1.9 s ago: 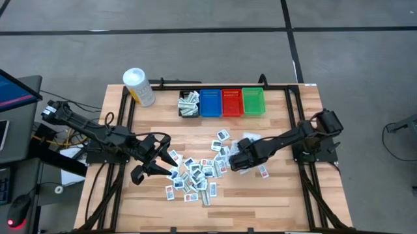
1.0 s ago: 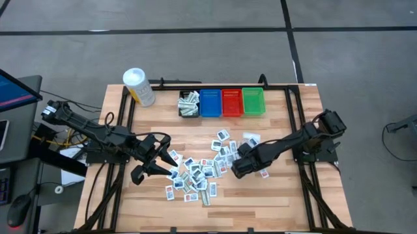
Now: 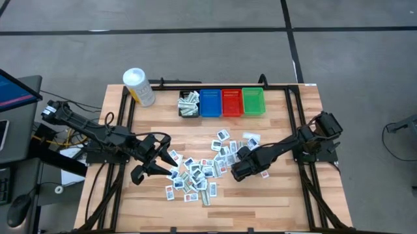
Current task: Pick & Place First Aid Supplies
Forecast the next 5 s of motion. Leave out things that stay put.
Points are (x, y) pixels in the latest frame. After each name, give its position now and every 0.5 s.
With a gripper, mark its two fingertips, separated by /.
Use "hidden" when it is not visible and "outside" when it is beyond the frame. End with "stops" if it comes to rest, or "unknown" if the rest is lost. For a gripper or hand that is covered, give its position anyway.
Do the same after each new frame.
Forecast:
wrapped adhesive bandage: (241, 150) hidden hidden (231, 157) (208, 148) (203, 143) (201, 141) (201, 138) (202, 136) (202, 127) (199, 107)
robot's left gripper: (177, 166)/(172, 173) (177, 166)/(172, 173) (177, 166)/(172, 173) (178, 164)/(173, 171) (184, 141)/(182, 148) (195, 139)/(193, 143) (201, 137)/(199, 142) (201, 141)/(200, 143) (201, 142)/(201, 142) (204, 129)/(204, 129) (202, 110)/(202, 110)
robot's right gripper: (246, 169)/(248, 167) (246, 169)/(246, 169) (246, 171)/(246, 171) (235, 163)/(235, 163) (213, 155)/(213, 155) (207, 151)/(207, 151) (206, 150)/(206, 150) (205, 150)/(205, 150) (206, 153)/(207, 149) (213, 154)/(216, 147) (223, 143)/(227, 135)

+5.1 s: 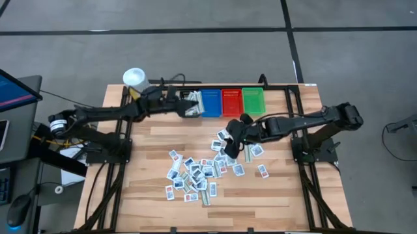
wrapped adhesive bandage: (199, 101) (190, 94) (188, 95) (188, 98) stops
robot's left gripper: (198, 103)/(198, 103) (190, 95)/(190, 95) (188, 94)/(188, 94) (188, 98)/(191, 98) (193, 100)/(195, 102) (191, 108)/(191, 112) (183, 138)/(182, 142) (182, 149)/(181, 153) (183, 144)/(182, 148) (183, 141)/(182, 145) (183, 141)/(182, 145)
robot's right gripper: (223, 139)/(227, 131) (217, 119)/(221, 112) (216, 126)/(219, 120) (213, 122)/(216, 116) (216, 124)/(219, 118) (249, 137)/(251, 130) (250, 151)/(253, 145) (253, 157)/(258, 151) (248, 160)/(251, 157) stops

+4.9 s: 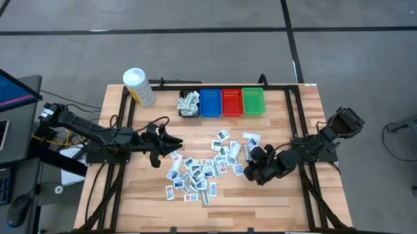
wrapped adhesive bandage: (248, 153) (243, 155) (242, 155) (241, 157) (244, 156) hidden hidden (238, 153) (228, 154) (209, 153) (201, 151)
robot's right gripper: (246, 160)/(249, 157) (242, 164)/(245, 161) (245, 163)/(245, 162) (242, 166)/(244, 165) (245, 164)/(249, 161) (250, 162)/(254, 159) (258, 160)/(259, 159) (245, 164)/(245, 164) (233, 158)/(233, 158) (213, 156)/(213, 156) (209, 156)/(209, 156)

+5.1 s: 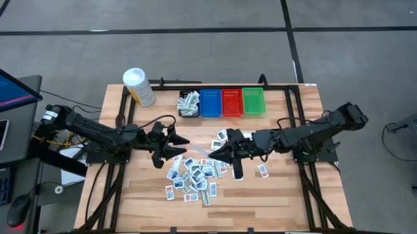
wrapped adhesive bandage: (201, 151) (201, 151) (201, 151) (202, 151) (202, 150) (200, 149) (194, 137) (181, 102) (188, 99) (192, 99) (192, 99)
robot's left gripper: (190, 142)/(187, 150) (195, 141)/(192, 148) (200, 143)/(198, 149) (198, 148)/(198, 149) (197, 146)/(197, 146) (197, 149)/(197, 149) (198, 144)/(198, 144) (182, 96)/(182, 96) (186, 93)/(186, 93) (189, 102)/(189, 102) (190, 109)/(190, 110)
robot's right gripper: (209, 156)/(209, 156) (210, 156)/(210, 156) (209, 156)/(209, 156) (210, 158)/(209, 155) (210, 159)/(211, 150) (210, 145)/(211, 140) (216, 131)/(216, 131) (224, 128)/(224, 128) (227, 113)/(227, 113) stops

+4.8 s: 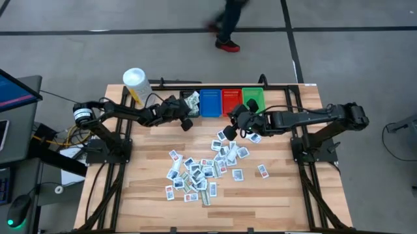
robot's left gripper: (191, 110)/(191, 110) (190, 109)/(191, 111) (189, 107)/(194, 112) (185, 91)/(190, 98) (179, 84)/(184, 90) (187, 79)/(191, 86) (193, 83)/(195, 90) (193, 87)/(194, 93) (192, 79)/(194, 85) (182, 75)/(188, 81) (187, 128)/(186, 136)
robot's right gripper: (227, 114)/(227, 114) (226, 116)/(226, 116) (226, 117)/(226, 117) (225, 119)/(225, 119) (226, 118)/(226, 118) (227, 118)/(227, 118) (228, 117)/(228, 117) (228, 116)/(228, 116) (228, 116)/(228, 116) (227, 119)/(227, 119) (223, 133)/(223, 133)

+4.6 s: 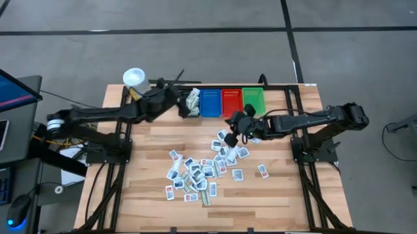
wrapped adhesive bandage: (217, 168) (217, 168) (217, 168) (217, 168) (217, 168) (217, 168) (216, 169) (213, 171) (210, 173) (204, 168) (200, 164)
robot's left gripper: (185, 84)/(190, 91) (184, 136)/(182, 144) (180, 151)/(178, 159) (183, 153)/(181, 161) (186, 157)/(184, 165) (186, 157)/(184, 165) (186, 157)/(184, 165) (186, 157)/(184, 165) (186, 157)/(184, 165) (186, 157)/(184, 165) (188, 151)/(185, 162)
robot's right gripper: (225, 121)/(225, 121) (223, 136)/(223, 136) (221, 152)/(221, 152) (214, 170)/(214, 166) (217, 178)/(216, 171) (218, 178)/(217, 171) (218, 178)/(218, 174) (218, 177)/(218, 177) (214, 178)/(214, 177) (209, 168)/(209, 168) (204, 165)/(204, 165)

